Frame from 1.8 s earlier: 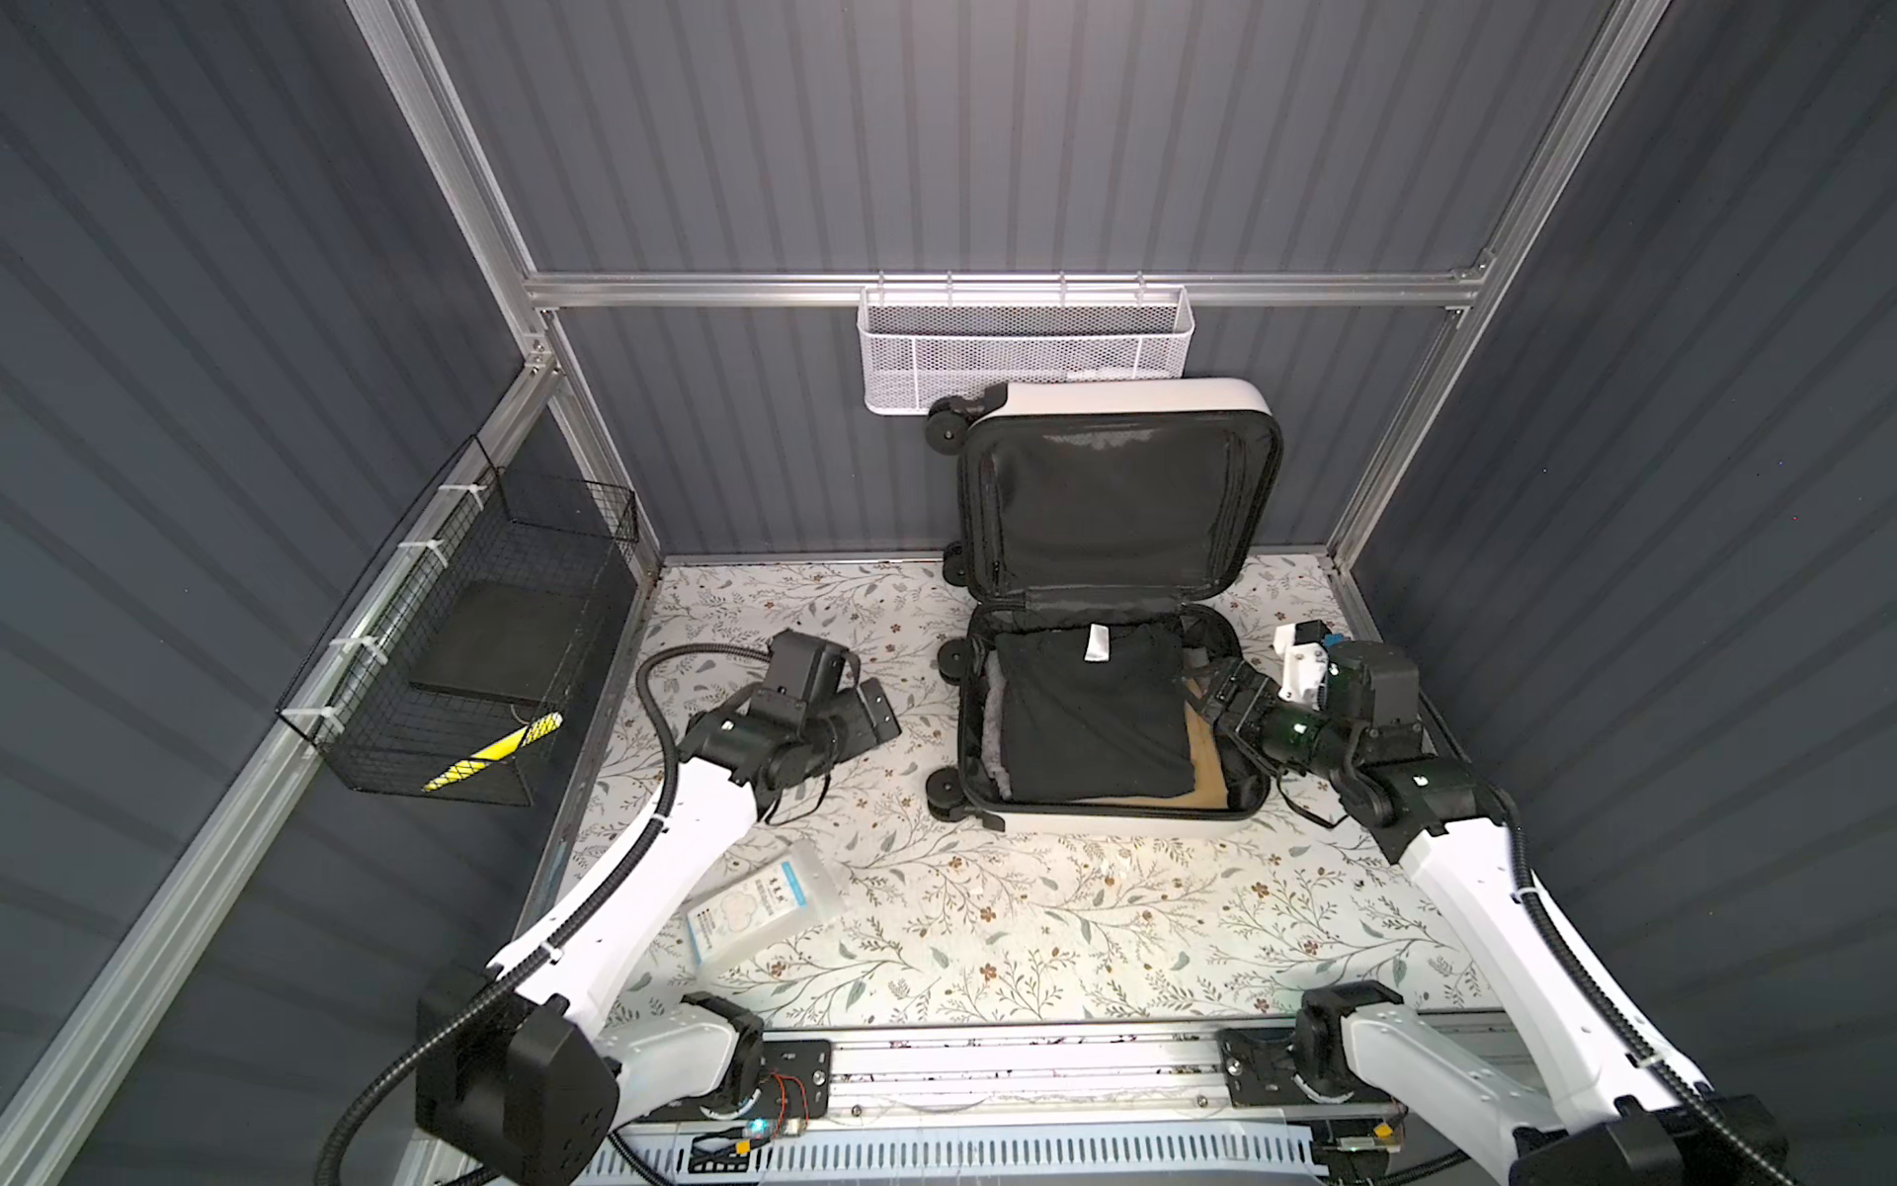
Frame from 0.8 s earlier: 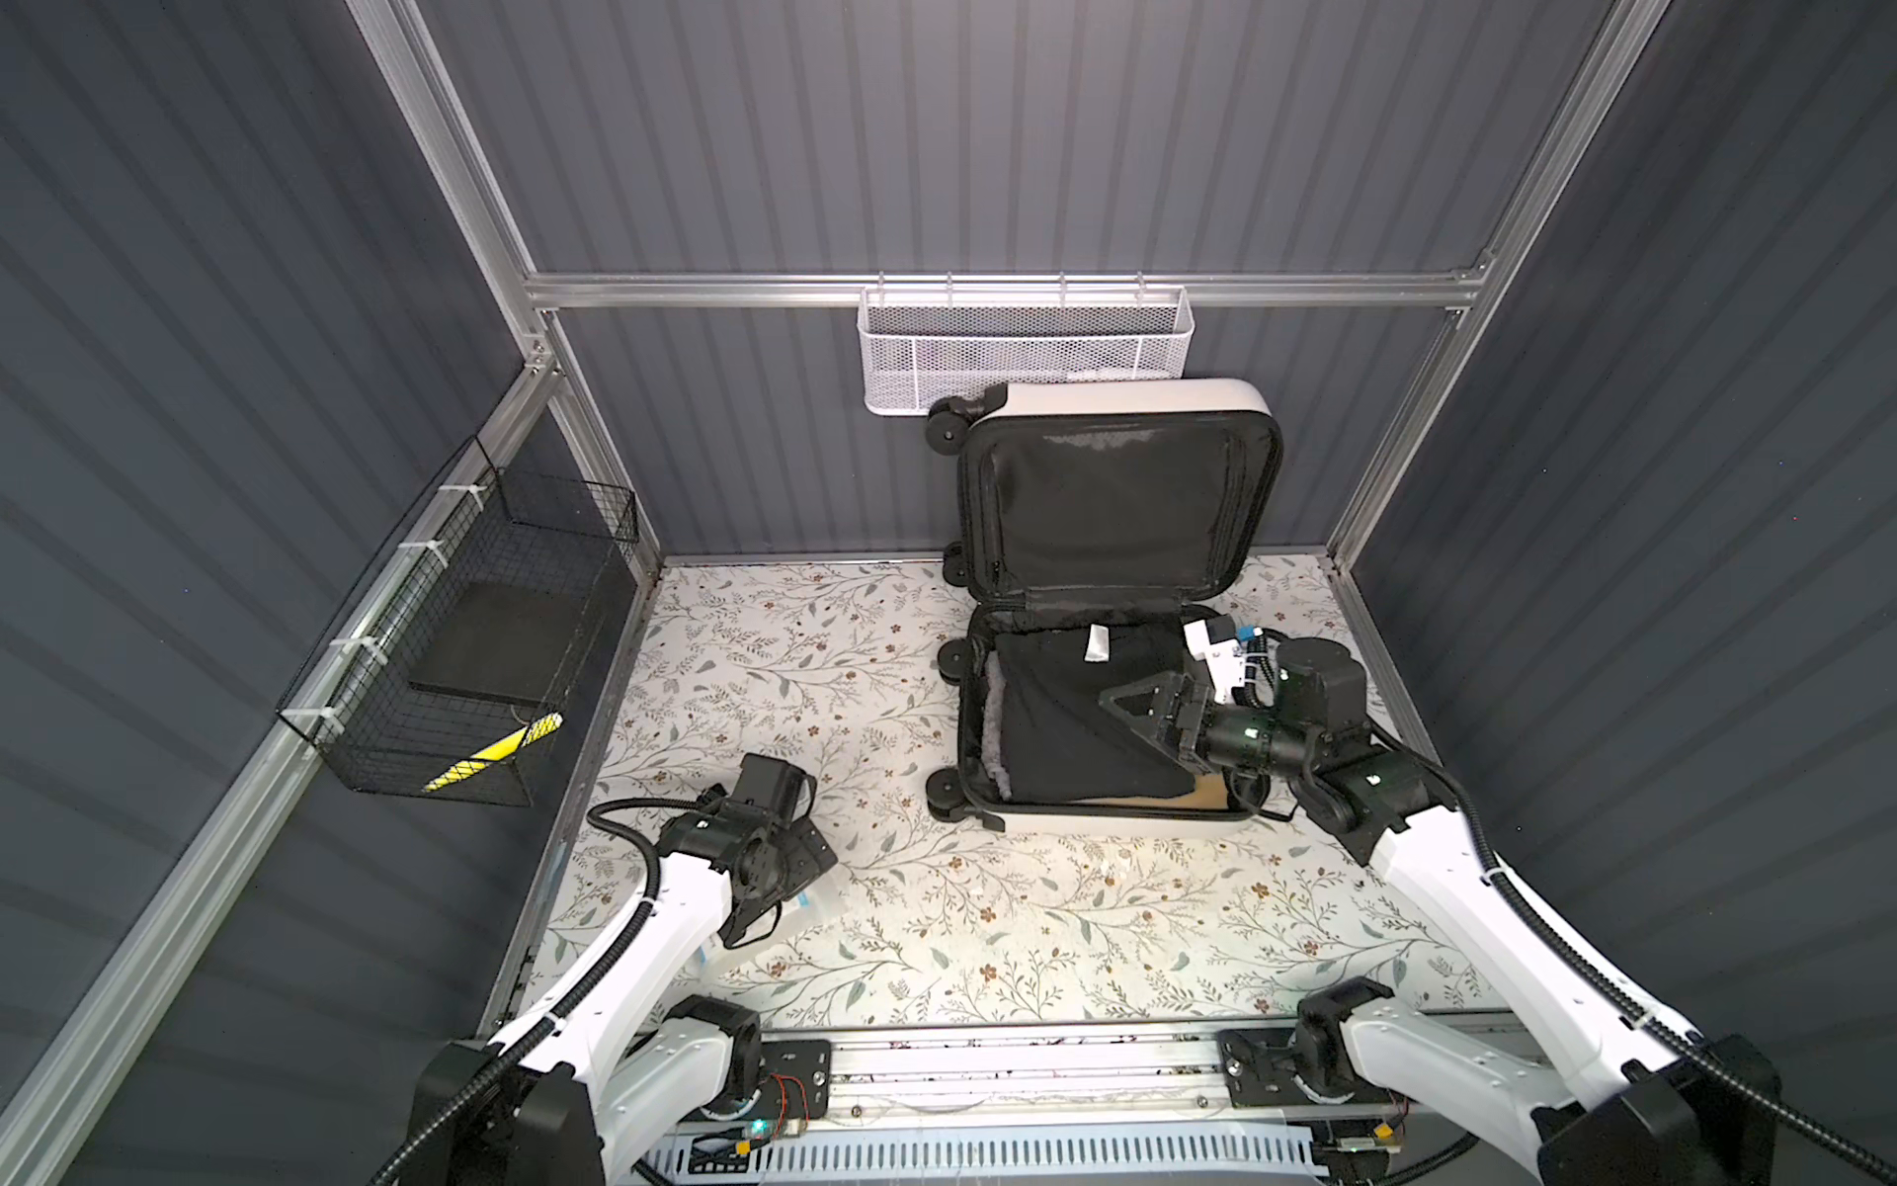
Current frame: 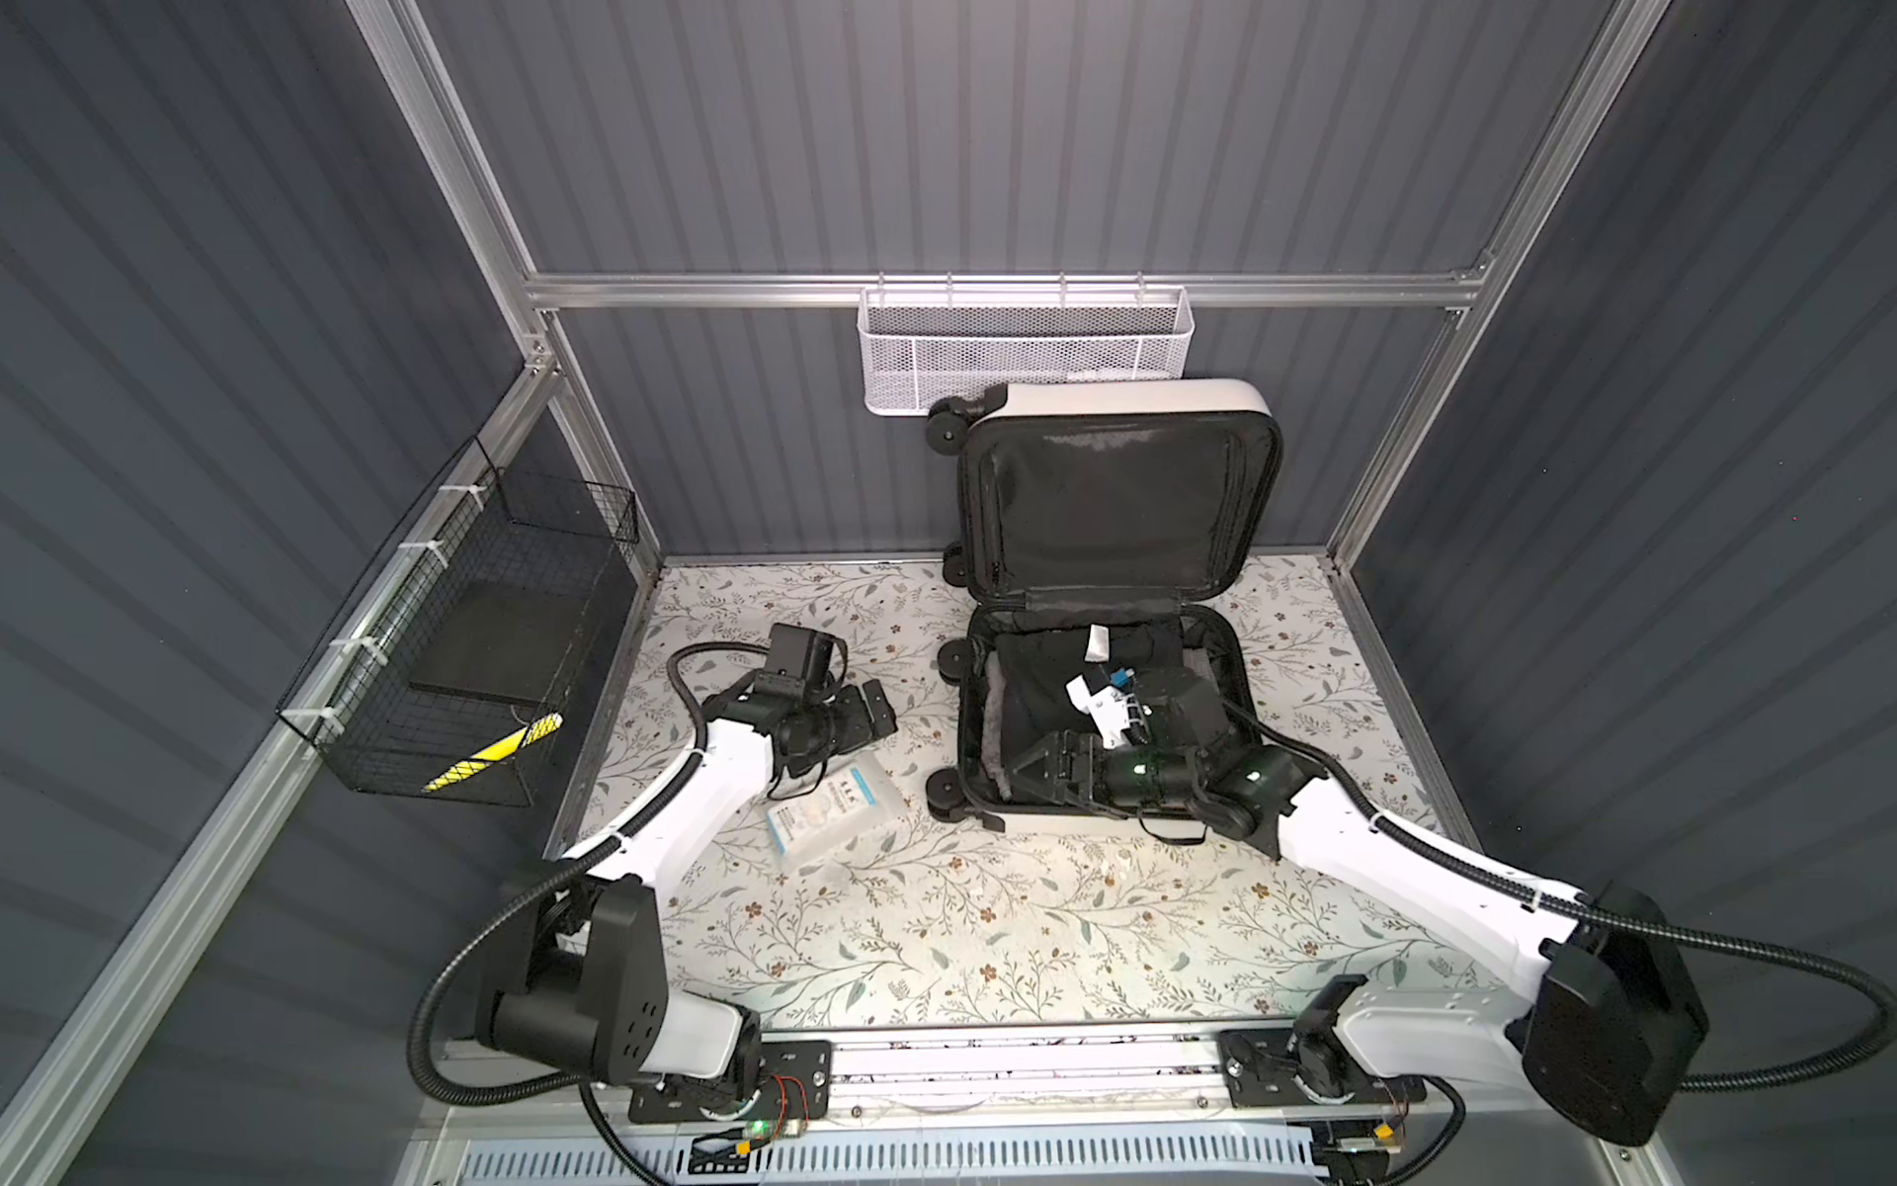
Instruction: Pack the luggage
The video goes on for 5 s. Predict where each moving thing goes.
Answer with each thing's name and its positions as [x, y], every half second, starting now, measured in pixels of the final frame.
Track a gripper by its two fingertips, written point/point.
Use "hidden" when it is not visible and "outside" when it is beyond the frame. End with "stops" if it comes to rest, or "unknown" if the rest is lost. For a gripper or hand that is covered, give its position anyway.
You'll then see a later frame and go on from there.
robot's left gripper: [827, 746]/[891, 716] [756, 808]/[811, 755] [773, 855]/[807, 802] [788, 845]/[811, 803] [799, 827]/[804, 820] [797, 805]/[797, 804] [770, 797]/[817, 749] [800, 770]/[867, 755] [814, 753]/[882, 766] [820, 762]/[883, 782] [823, 777]/[883, 800]
robot's right gripper: [1006, 773]/[1050, 788] [931, 808]/[980, 817] [915, 801]/[969, 813] [911, 794]/[967, 808] [909, 793]/[966, 808] [902, 790]/[959, 805] [897, 788]/[954, 804] [910, 784]/[965, 799] [963, 778]/[1015, 795] [988, 777]/[1037, 797] [998, 769]/[1046, 790]

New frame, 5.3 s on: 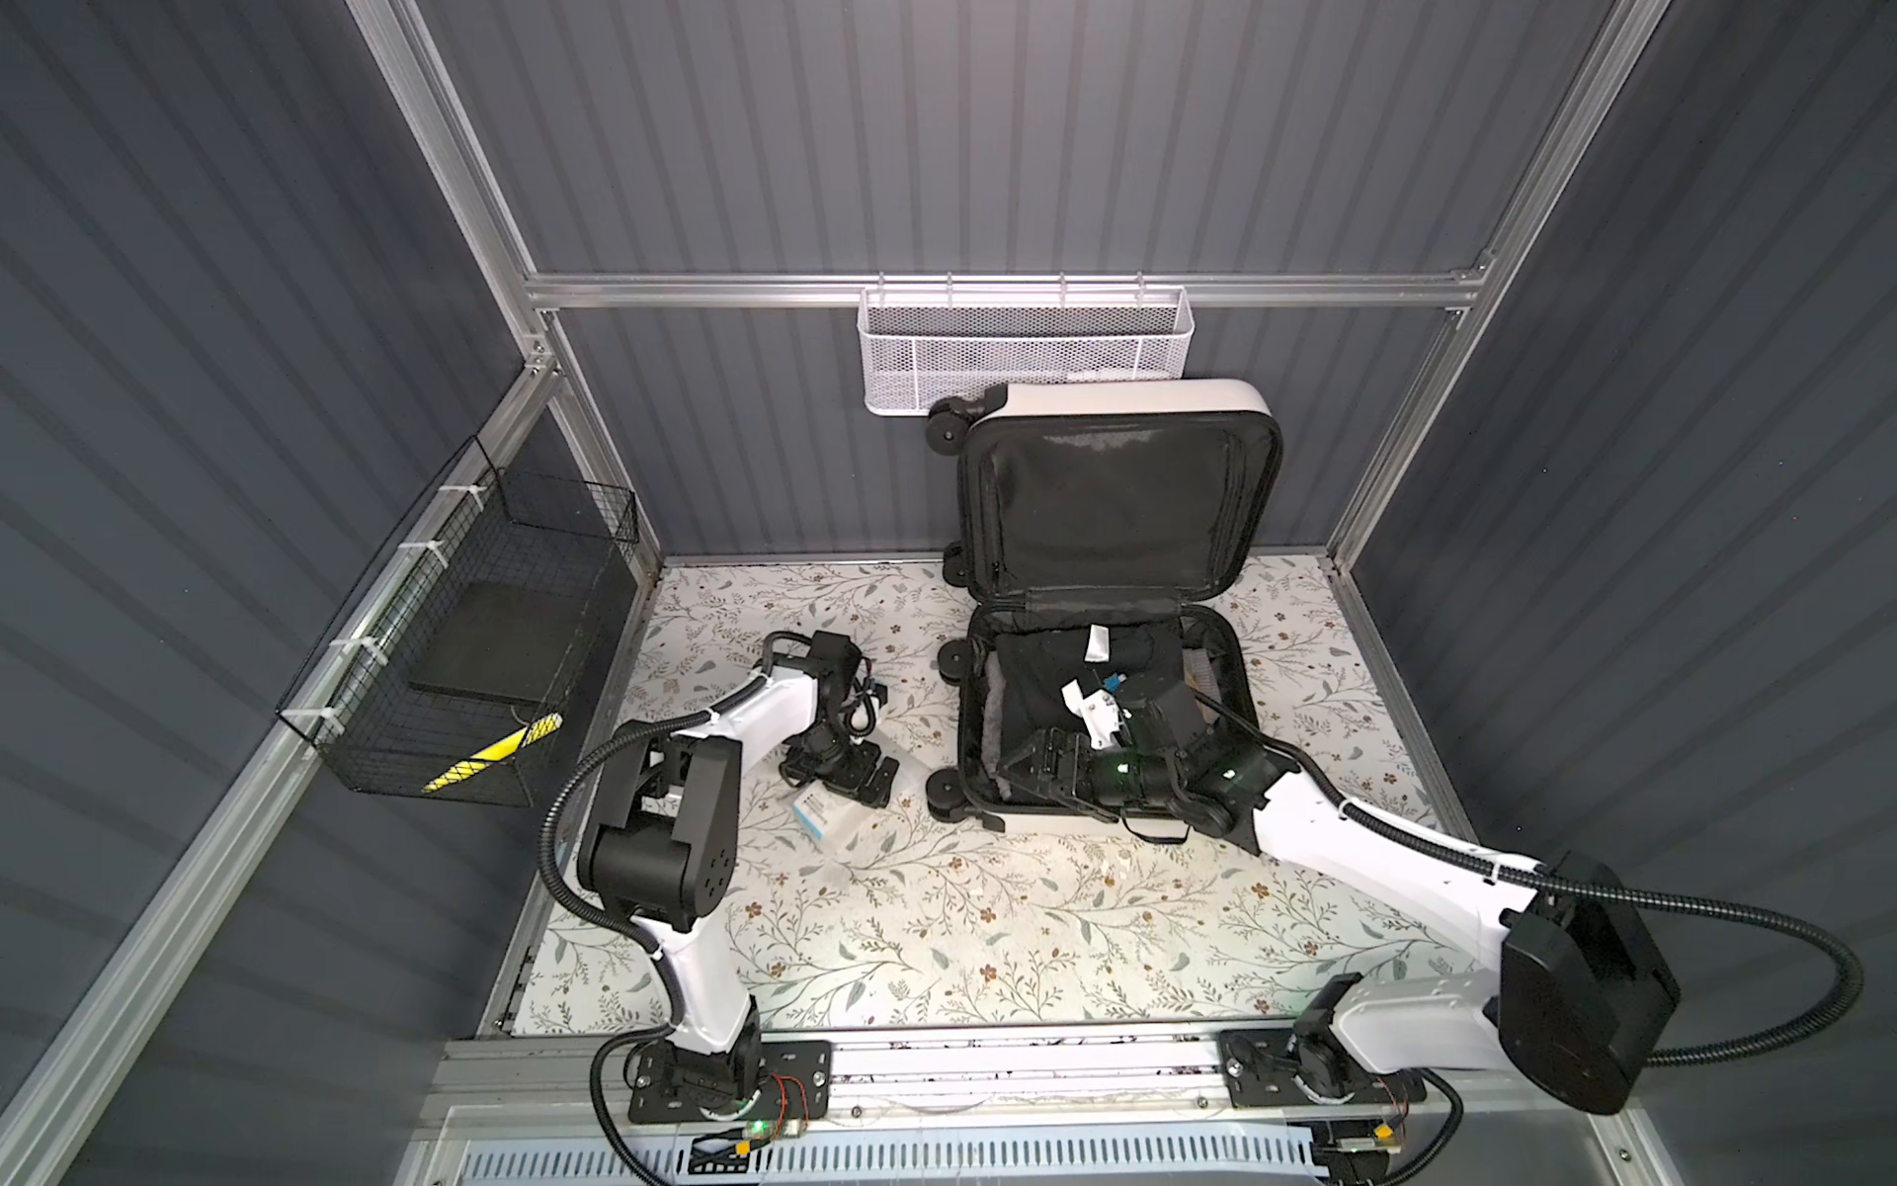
clear plastic toiletry pouch: [848, 792] [853, 787] [872, 773] [947, 723] [1023, 715] [1052, 706] [1067, 718] [1097, 718] stops
robot's left gripper: [825, 782]/[884, 805] [834, 787]/[879, 802] [832, 765]/[871, 775] [895, 694]/[933, 709] [995, 699]/[1029, 722] [1032, 692]/[1065, 717] [1052, 704]/[1082, 732] [1068, 696]/[1100, 739] [1033, 659]/[1085, 708] [1023, 661]/[1089, 686] [985, 676]/[1051, 680]
robot's right gripper: [998, 769]/[1046, 790] [1003, 771]/[1052, 793] [1010, 764]/[1057, 788] [1025, 693]/[1057, 718] [1071, 688]/[1092, 708] [1115, 695]/[1131, 715] [1131, 706]/[1132, 708] [1153, 747]/[1154, 748] [1174, 748]/[1188, 771] [1171, 695]/[1185, 715] [1094, 662]/[1109, 679]

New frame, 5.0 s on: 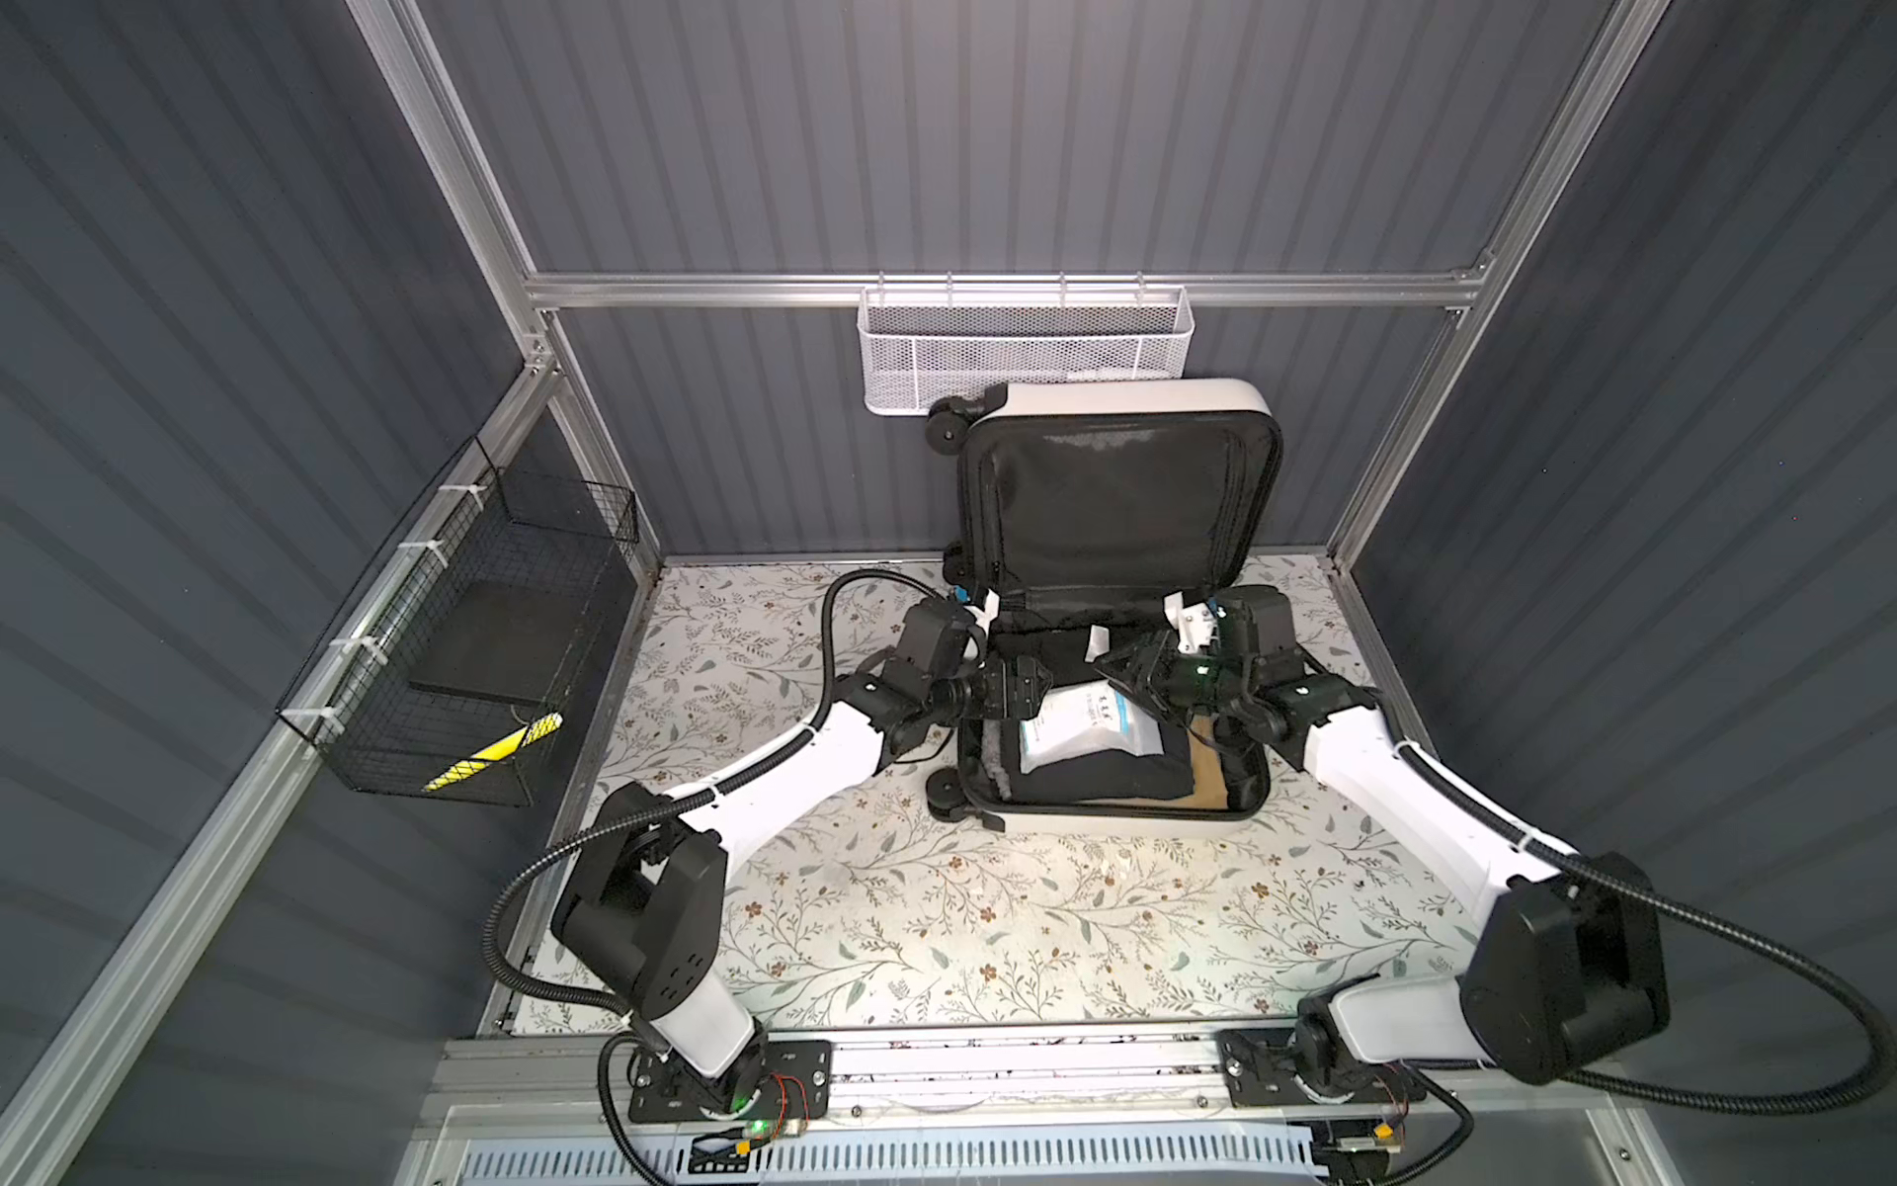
white hard-shell wheeled suitcase: [1109, 605] [1109, 605] [1109, 605] [1109, 605] [1109, 605] [1109, 605] [1109, 605] [1110, 609] [1116, 628] [1127, 658] [1110, 695]
robot's left gripper: [985, 676]/[1051, 680] [1030, 701]/[1089, 702] [1034, 702]/[1095, 707] [950, 635]/[1018, 642] [922, 516]/[989, 529] [933, 454]/[987, 465] [957, 443]/[989, 450] [963, 444]/[967, 445] [951, 481]/[956, 482] [974, 573]/[977, 574] [934, 673]/[1003, 694]
robot's right gripper: [1094, 662]/[1109, 679] [1118, 701]/[1132, 718] [1134, 701]/[1148, 718] [1142, 690]/[1160, 712] [1138, 754]/[1165, 779] [1125, 807]/[1156, 833] [1128, 853]/[1161, 880] [1124, 849]/[1159, 877] [1121, 843]/[1157, 868] [1139, 746]/[1163, 750] [1178, 748]/[1189, 748]

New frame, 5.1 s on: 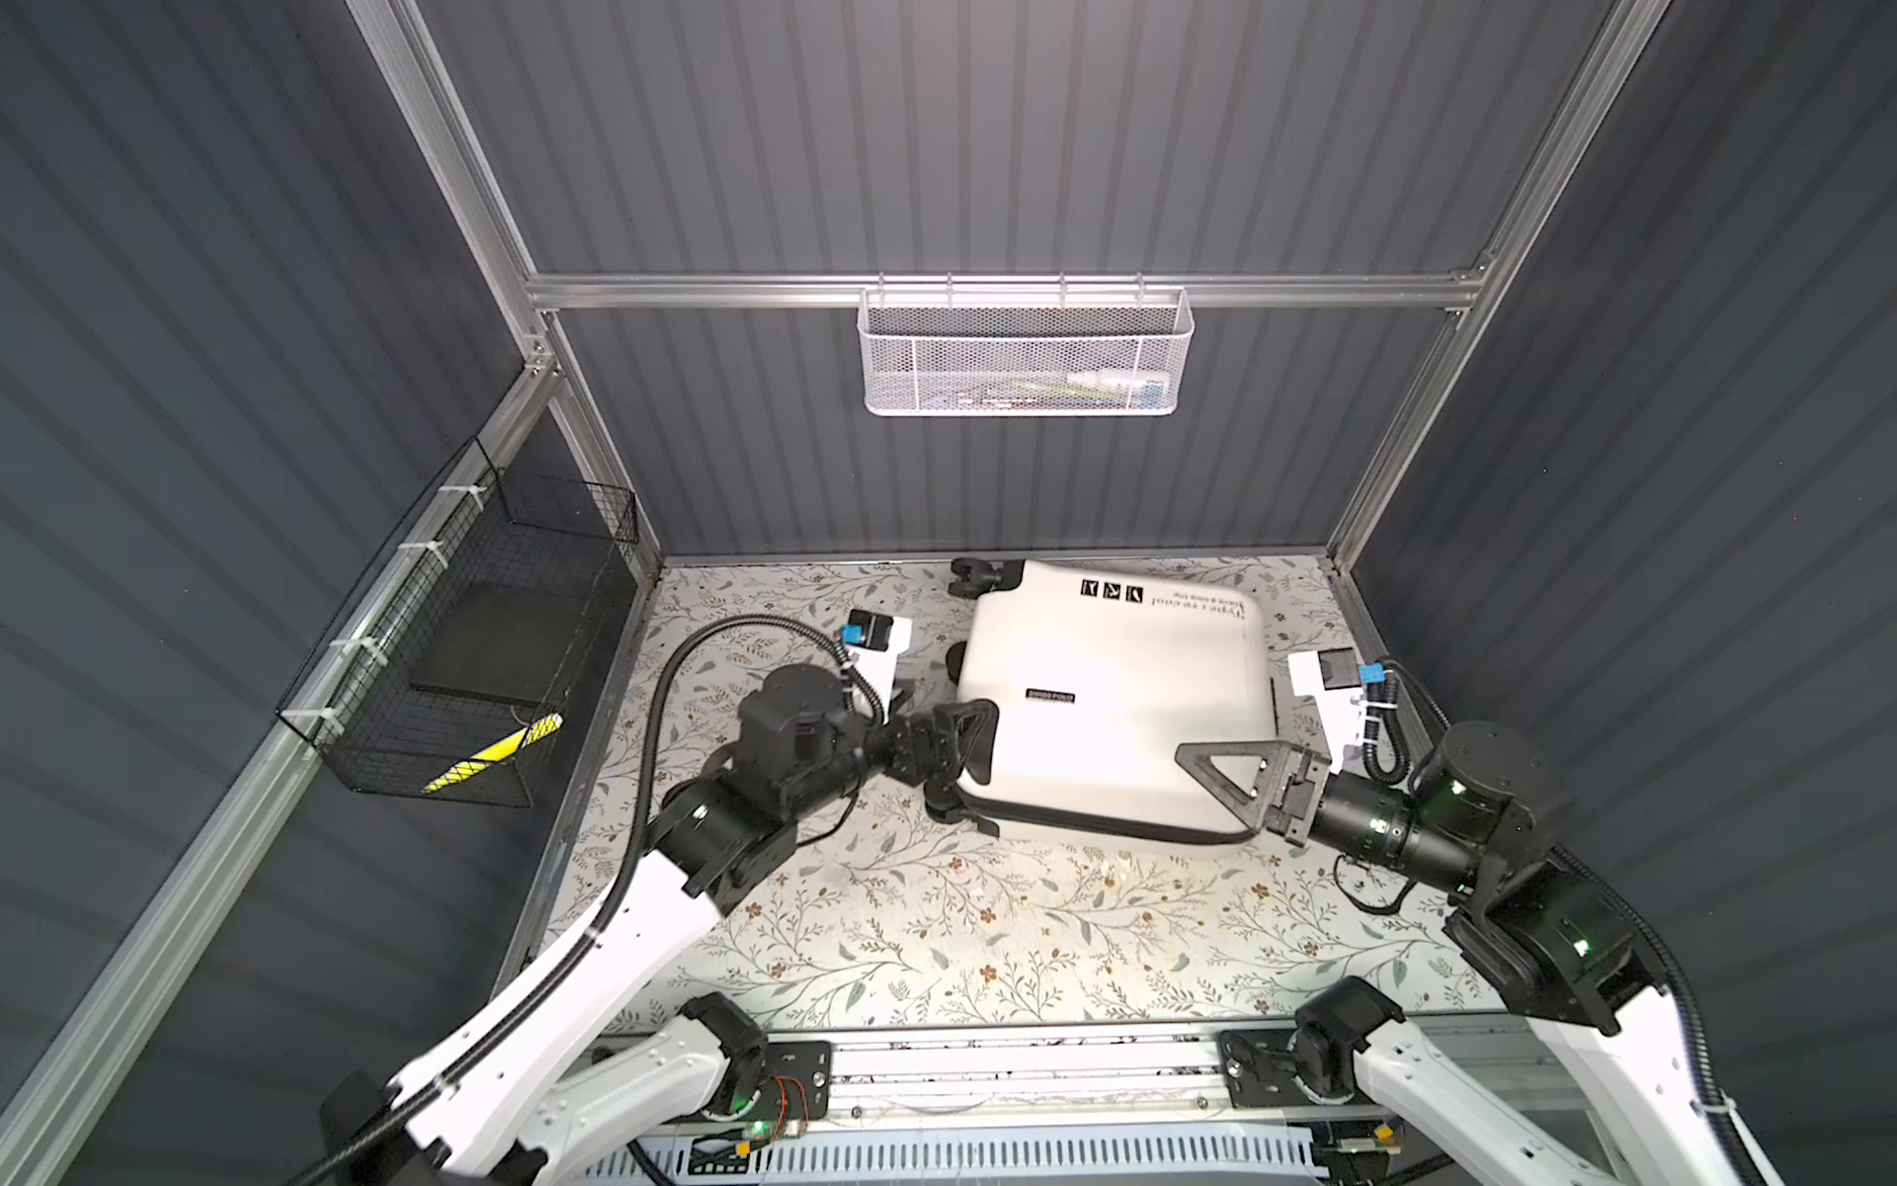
white hard-shell wheeled suitcase: [1106, 703] [1106, 703] [1106, 703] [1106, 703] [1106, 703] [1115, 691] [1077, 669] [1017, 649] stops
robot's left gripper: [916, 686]/[986, 708] [896, 700]/[972, 717] [914, 584]/[985, 602] [970, 540]/[1031, 561] [1002, 545]/[1057, 562] [1002, 559]/[1052, 574] [971, 595]/[1022, 614] [957, 648]/[1013, 666] [882, 581]/[955, 588] [837, 544]/[908, 542] [852, 577]/[913, 572]
robot's right gripper: [1177, 749]/[1190, 752] [1154, 816]/[1179, 834] [1177, 886]/[1195, 904] [1186, 876]/[1200, 891] [1196, 855]/[1209, 871] [1206, 819]/[1220, 836] [1169, 751]/[1183, 765] [1120, 693]/[1144, 710] [1146, 738]/[1188, 762] stops

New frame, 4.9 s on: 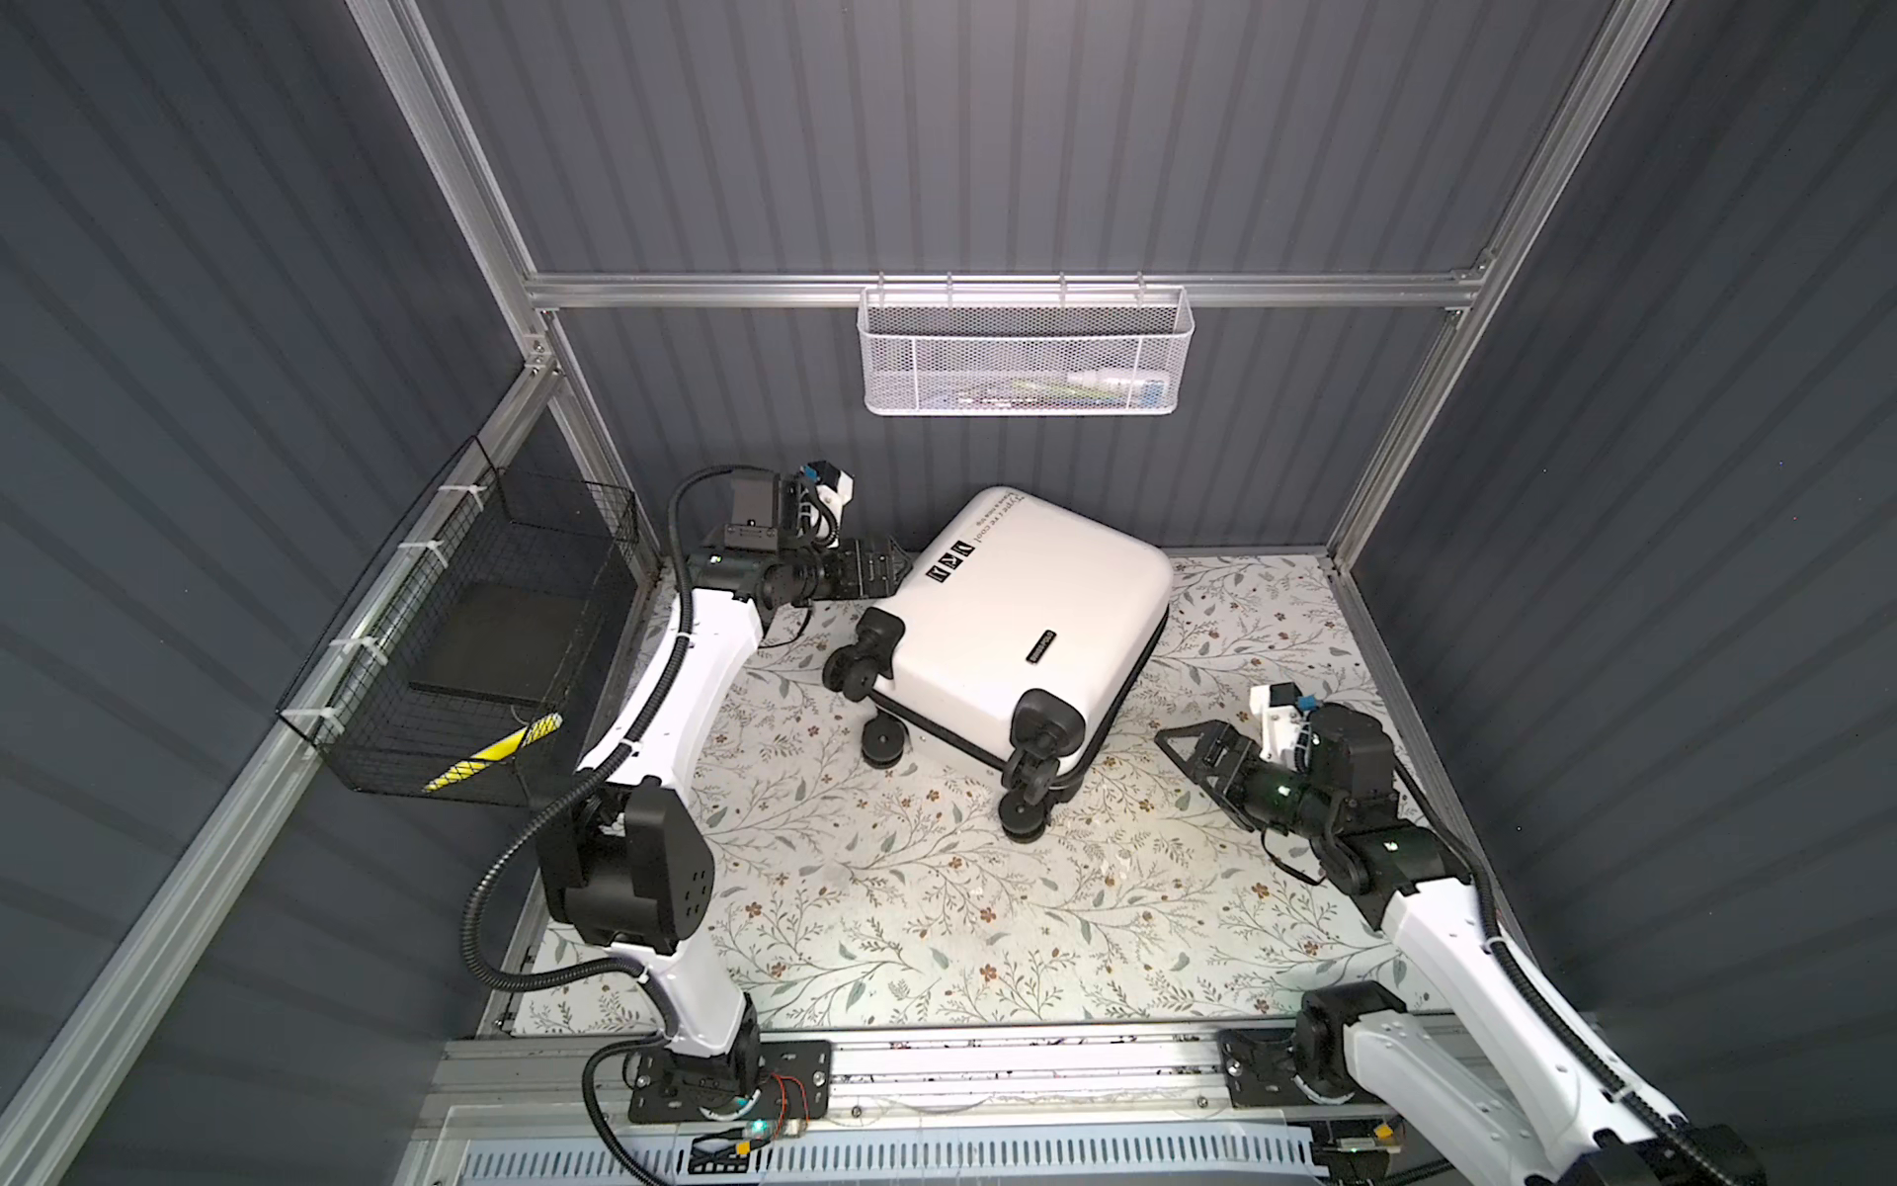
white hard-shell wheeled suitcase: [1017, 649] [1017, 649] [1040, 659] [1063, 668] [1082, 676] stops
robot's left gripper: [846, 569]/[909, 564] [873, 609]/[928, 605] [913, 632]/[967, 633] [928, 661]/[983, 661] [898, 651]/[959, 649] [897, 655]/[959, 656] [898, 656]/[959, 657] [897, 656]/[959, 659] [897, 660]/[959, 663] [895, 659]/[957, 662] [909, 668]/[968, 672]
robot's right gripper: [1158, 737]/[1193, 773] [1154, 759]/[1192, 787] [1154, 759]/[1194, 780] [1183, 769]/[1238, 785] [1180, 795]/[1245, 805] [1179, 788]/[1238, 797] [1172, 791]/[1240, 795] [1169, 793]/[1231, 794] [1179, 789]/[1213, 790] [1183, 760]/[1217, 760] [1186, 777]/[1219, 779]

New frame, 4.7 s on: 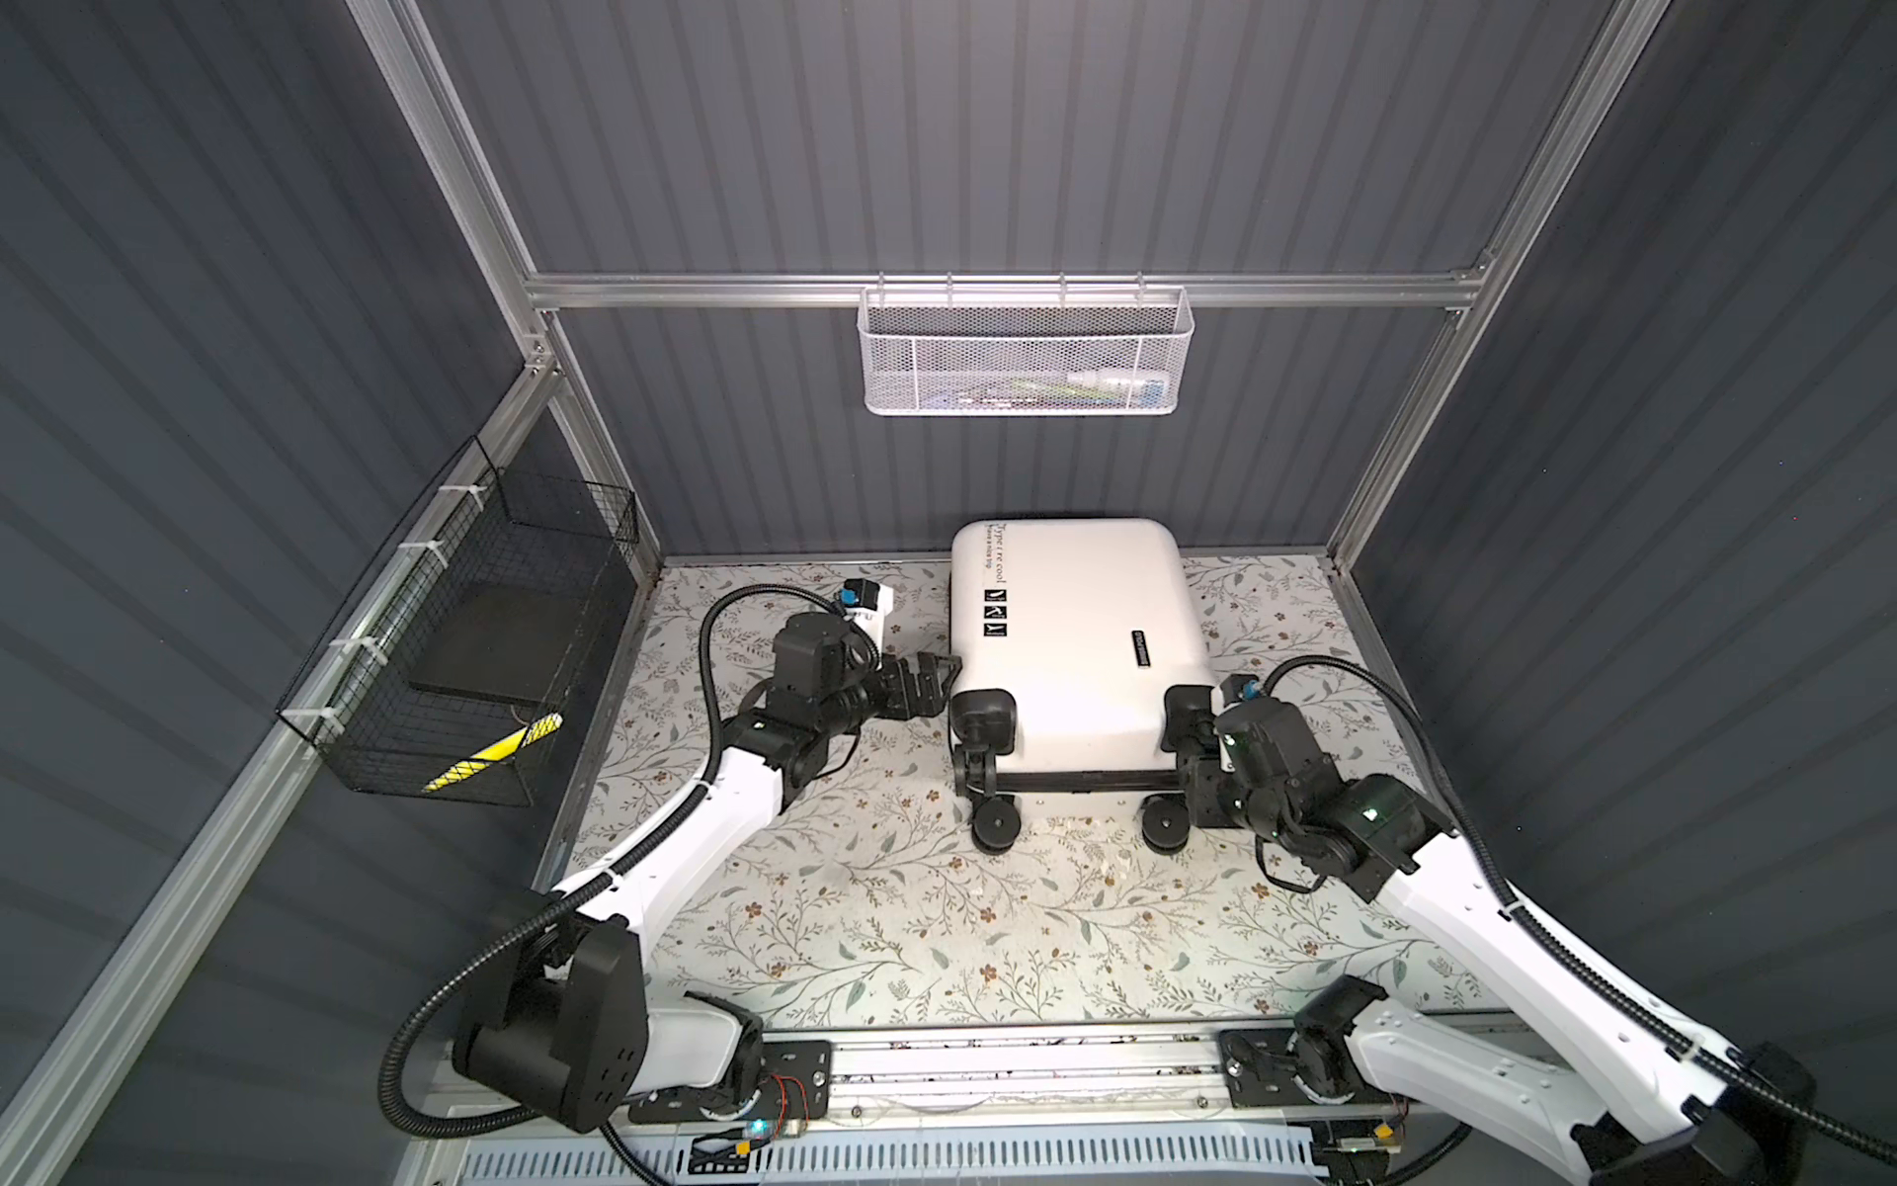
white hard-shell wheeled suitcase: [1079, 670] [1082, 670] [1082, 670] [1082, 670] [1081, 670] [1079, 670] [1047, 664] [1040, 661] [1040, 661] [1032, 658] [1020, 652]
robot's left gripper: [896, 660]/[958, 663] [915, 669]/[972, 673] [920, 667]/[976, 671] [922, 666]/[977, 671] [935, 662]/[986, 671] [942, 663]/[990, 671] [920, 649]/[972, 654] [901, 656]/[954, 658] [889, 651]/[943, 650] stops
robot's right gripper: [1184, 775]/[1218, 775] [1180, 772]/[1232, 777] [1226, 729]/[1284, 746] [1260, 747]/[1299, 786] [1227, 760]/[1248, 790] [1197, 754]/[1214, 782] [1151, 733]/[1170, 761] [1160, 713]/[1179, 740] [1163, 647]/[1179, 673] [1145, 616]/[1160, 642] [1127, 596]/[1149, 632]

